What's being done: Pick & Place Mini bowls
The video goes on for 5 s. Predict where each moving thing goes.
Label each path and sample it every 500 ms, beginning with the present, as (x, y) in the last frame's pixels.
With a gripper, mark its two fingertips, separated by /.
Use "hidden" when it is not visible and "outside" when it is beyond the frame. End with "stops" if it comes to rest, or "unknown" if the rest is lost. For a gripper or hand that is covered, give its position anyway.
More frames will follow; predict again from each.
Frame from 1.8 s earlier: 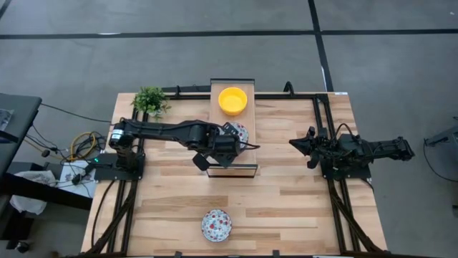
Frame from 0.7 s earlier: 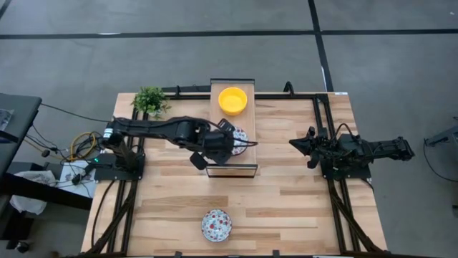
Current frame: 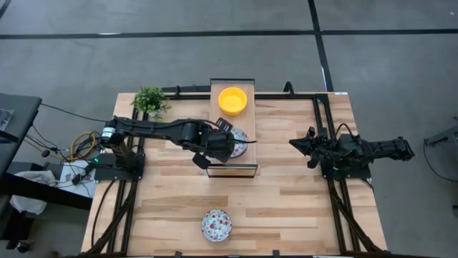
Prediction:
robot's left gripper: (223, 142)/(220, 146) (236, 140)/(234, 145) (249, 145)/(247, 149) (250, 148)/(248, 152) (248, 149)/(246, 152) (241, 142)/(240, 147) (208, 178)/(207, 183) (187, 211)/(185, 215) (200, 221)/(196, 225) (204, 223)/(200, 227) (200, 219)/(197, 223)

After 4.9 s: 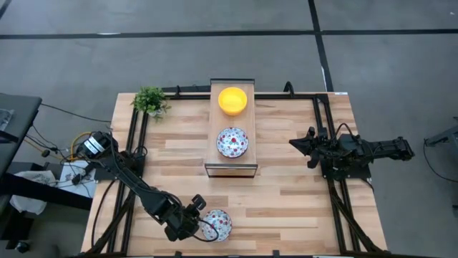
floral patterned bowl: (216, 225) (216, 225) (216, 225) (216, 225) (217, 225) (218, 224) (219, 224) (221, 220) (222, 205) (222, 183) (226, 163)
robot's left gripper: (200, 220)/(196, 223) (200, 220)/(197, 223) (202, 226)/(198, 229) (203, 228)/(199, 231) (205, 228)/(201, 231) (207, 227)/(203, 229) (209, 227)/(206, 229) (209, 228)/(208, 228) (213, 217)/(213, 217) (216, 199)/(216, 199) (224, 173)/(224, 174)

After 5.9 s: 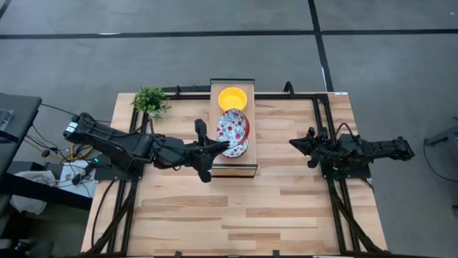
floral patterned bowl: (233, 128) (232, 127) (226, 122) (226, 115) (230, 119) (232, 128) (234, 134) (234, 137) (233, 138) stops
robot's left gripper: (230, 145)/(230, 145) (229, 145)/(229, 145) (226, 143)/(226, 143) (224, 135)/(224, 136) (227, 134)/(227, 135) (228, 141)/(228, 141) (230, 146)/(230, 146) (230, 150)/(230, 150) (229, 152)/(229, 152) stops

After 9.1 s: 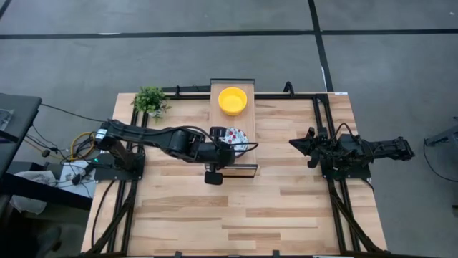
robot's left gripper: (230, 155)/(230, 157) (230, 154)/(230, 156) (231, 156)/(231, 156) (230, 152)/(229, 153) (199, 145)/(199, 146) (173, 145)/(172, 146) (181, 166)/(181, 166) (180, 168)/(179, 169) (173, 168)/(173, 168) stops

